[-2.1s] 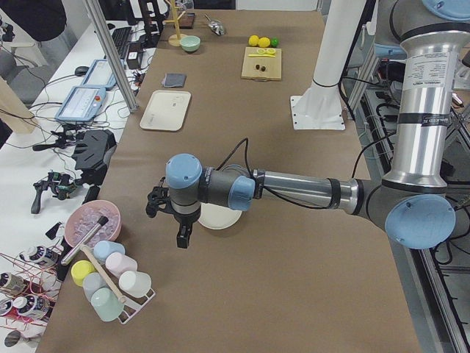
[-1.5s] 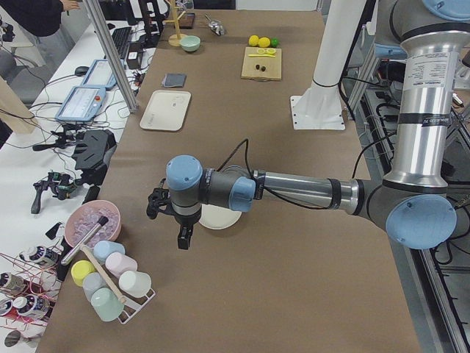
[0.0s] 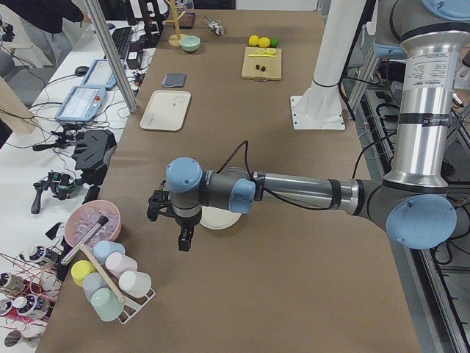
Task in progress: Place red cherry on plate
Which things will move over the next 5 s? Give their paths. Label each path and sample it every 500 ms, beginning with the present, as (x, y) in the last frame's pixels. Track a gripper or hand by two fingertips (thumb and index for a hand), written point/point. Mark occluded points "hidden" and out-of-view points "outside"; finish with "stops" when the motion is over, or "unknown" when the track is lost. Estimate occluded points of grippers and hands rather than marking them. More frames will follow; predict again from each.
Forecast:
hand on the left: (86, 16)/(90, 21) (82, 15)/(85, 20) (78, 14)/(80, 18) (74, 12)/(76, 17) (71, 10)/(73, 15) (68, 7)/(71, 13) (71, 12)/(74, 17) (65, 35)/(68, 42) (64, 41)/(67, 48) stops
hand on the right: outside outside outside outside outside outside (76, 1)/(80, 3) (77, 9)/(82, 12) (77, 10)/(81, 15) stops
robot's left gripper: (187, 247)/(193, 221) (187, 247)/(193, 221) (187, 246)/(193, 221) (186, 245)/(192, 220) (185, 244)/(192, 219) (182, 235)/(190, 211) (184, 225)/(191, 203) (190, 239)/(197, 219) (198, 239)/(205, 219) (203, 236)/(210, 218) (211, 226)/(212, 223)

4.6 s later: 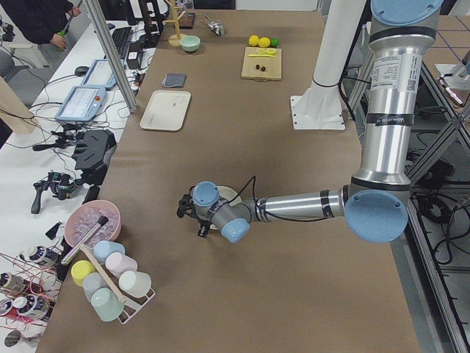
round cream plate: (218, 209) (216, 204) (213, 198) (210, 177) (206, 138) (214, 114) (230, 104) (236, 106) stops
hand on the left: (65, 40)/(68, 47) (63, 41)/(66, 49) (62, 43)/(64, 51) (63, 44)/(64, 51) (66, 44)/(69, 51) (70, 44)/(74, 51) (75, 44)/(79, 51) stops
hand on the right: (75, 9)/(79, 14) (74, 9)/(78, 15) (74, 9)/(77, 15) (76, 11)/(79, 17) (82, 14)/(85, 19) (85, 17)/(89, 22) stops
robot's left gripper: (204, 235)/(211, 218) (212, 225)/(213, 223) (209, 220)/(209, 218) (196, 203)/(196, 202) (191, 160)/(191, 159) (212, 126)/(212, 125) (231, 118)/(230, 118) (236, 121)/(236, 118) (219, 129)/(219, 113) (197, 145)/(200, 128) (192, 152)/(196, 134)
robot's right gripper: outside outside outside outside outside outside outside outside (231, 12)/(231, 7) (236, 32)/(238, 28) (244, 53)/(246, 48)

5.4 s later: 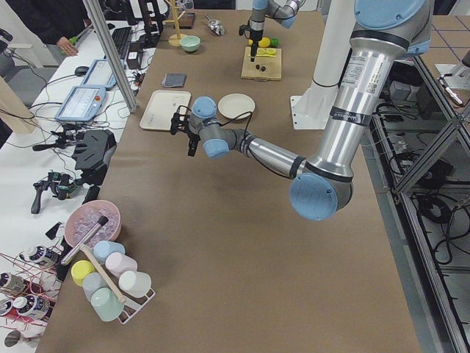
pair of dark red cherries: (261, 68) (261, 68) (261, 68) (258, 69) (251, 72) (247, 79) (244, 90) (242, 100) (240, 106) stops
robot's left gripper: (190, 154)/(193, 136) (188, 155)/(192, 137) (188, 155)/(192, 137) (188, 155)/(192, 137) (185, 159)/(189, 141) (178, 192)/(186, 174) (176, 224)/(187, 204) (176, 239)/(187, 218) (179, 246)/(190, 224) (183, 250)/(193, 227) (184, 249)/(195, 227)
robot's right gripper: (252, 64)/(254, 58) (254, 69)/(256, 62) (256, 71)/(258, 64) (257, 70)/(257, 68) (250, 70)/(251, 68) (241, 81)/(242, 80) (238, 96)/(239, 94) (235, 105)/(236, 100) (225, 92)/(228, 84) (220, 46)/(222, 37) (231, 15)/(230, 8)

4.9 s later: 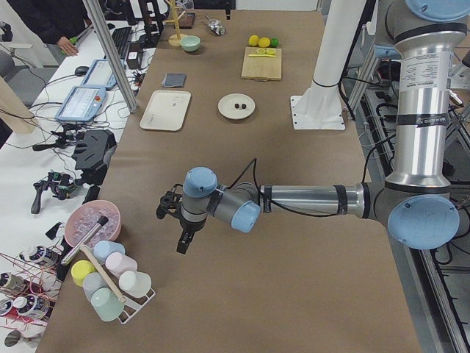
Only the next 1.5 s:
robot's right gripper: (228, 20)/(228, 12) (237, 8)/(237, 1) (240, 7)/(239, 1) (241, 8)/(240, 1)

